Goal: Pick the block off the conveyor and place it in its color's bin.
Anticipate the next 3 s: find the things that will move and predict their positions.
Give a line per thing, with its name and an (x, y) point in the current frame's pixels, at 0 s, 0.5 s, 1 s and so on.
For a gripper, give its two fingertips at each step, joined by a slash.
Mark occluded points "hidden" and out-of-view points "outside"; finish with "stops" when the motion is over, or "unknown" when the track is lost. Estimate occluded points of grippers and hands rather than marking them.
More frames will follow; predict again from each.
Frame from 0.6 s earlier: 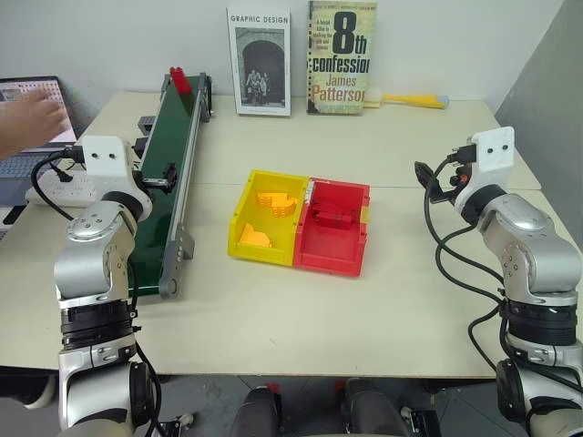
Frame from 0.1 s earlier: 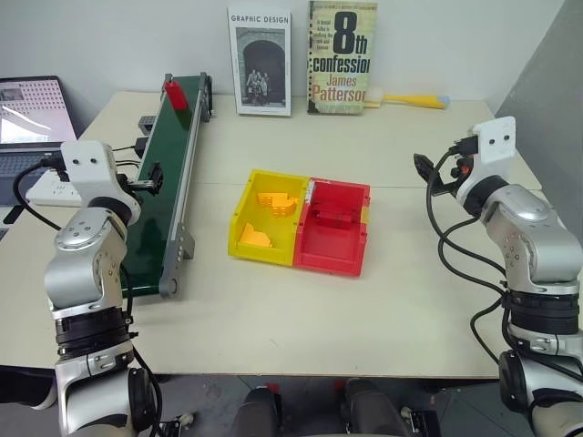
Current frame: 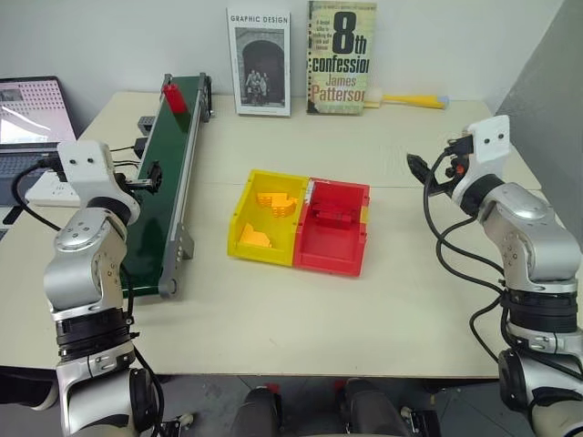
red toy block: (175, 98) (171, 118) (166, 138) (162, 159) (171, 183) (246, 194) (320, 206)
left gripper: (157, 163)/(113, 165) (162, 165)/(119, 166) (166, 166)/(125, 167) (172, 169)/(134, 170) (186, 176)/(161, 176) (267, 197)/(251, 188) (348, 217)/(341, 201)
right gripper: (407, 155)/(457, 143) (375, 173)/(412, 150) (342, 190)/(368, 157) (323, 201)/(342, 161) (329, 203)/(349, 164) (350, 219)/(375, 182) (372, 235)/(401, 199)

